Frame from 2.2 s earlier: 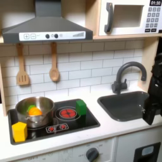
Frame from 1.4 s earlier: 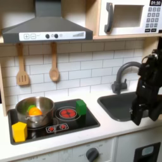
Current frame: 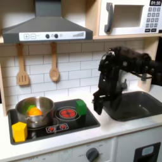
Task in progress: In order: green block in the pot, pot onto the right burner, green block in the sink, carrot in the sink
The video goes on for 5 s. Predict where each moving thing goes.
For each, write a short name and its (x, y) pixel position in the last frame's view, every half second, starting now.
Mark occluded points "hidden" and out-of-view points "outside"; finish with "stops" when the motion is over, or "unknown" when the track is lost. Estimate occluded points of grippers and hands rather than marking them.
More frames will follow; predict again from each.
gripper: (107, 108) (96, 105) (90, 102) (87, 99) (84, 99) (81, 104) (81, 106) (81, 108) (80, 109) (80, 108) (82, 106)

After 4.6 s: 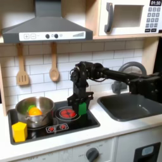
green block: (81, 107) (83, 105) (79, 100) (75, 96) (70, 93) (63, 91) (55, 90) (47, 91) (39, 93) (38, 96) (40, 97)
gripper: (80, 108) (82, 105) (80, 99) (75, 95) (68, 92) (59, 89) (52, 89) (43, 91) (36, 92) (35, 94) (37, 96)

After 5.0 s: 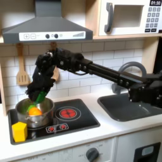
green block: (40, 97) (41, 106) (41, 112) (41, 112) (41, 112) (41, 112) (47, 112) (55, 112) (62, 112) (67, 111) (73, 110)
steel pot: (35, 112) (35, 112) (35, 112) (35, 112) (35, 112) (35, 112) (42, 112) (50, 112) (57, 111) (62, 110) (68, 110)
orange toy carrot: (35, 112) (31, 111) (29, 111) (29, 111) (29, 111) (29, 111) (35, 111) (43, 110) (50, 110) (55, 109) (60, 109)
gripper: (37, 96) (38, 96) (40, 97) (44, 100) (46, 102) (48, 106) (52, 109) (61, 109) (67, 108) (72, 107) (78, 106)

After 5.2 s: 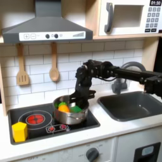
green block: (76, 110) (78, 110) (79, 111) stops
steel pot: (71, 110) (73, 110) stops
orange toy carrot: (64, 108) (66, 108) (67, 108) stops
gripper: (81, 106) (85, 104) (87, 98) (86, 96) (81, 98) (81, 102) (81, 103) (80, 103) (80, 105) (80, 109) (80, 110)

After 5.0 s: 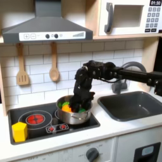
green block: (80, 111) (81, 111) (82, 108) (82, 100) (88, 89) (96, 87) (106, 87) (114, 89) (120, 94) (123, 100) (123, 107)
orange toy carrot: (67, 108) (68, 108) (68, 108) (75, 109) (76, 109) (72, 109) (74, 109) stops
gripper: (80, 110) (80, 110) (80, 105) (82, 95) (88, 83) (97, 81) (106, 82) (114, 84) (121, 89) (123, 95) (123, 97)

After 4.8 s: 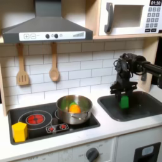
green block: (124, 102) (122, 116) (121, 118) stops
gripper: (123, 97) (124, 98) (115, 91) (105, 88) (95, 87) (86, 90) (77, 95) (76, 102) (78, 106) (78, 108) (77, 110)

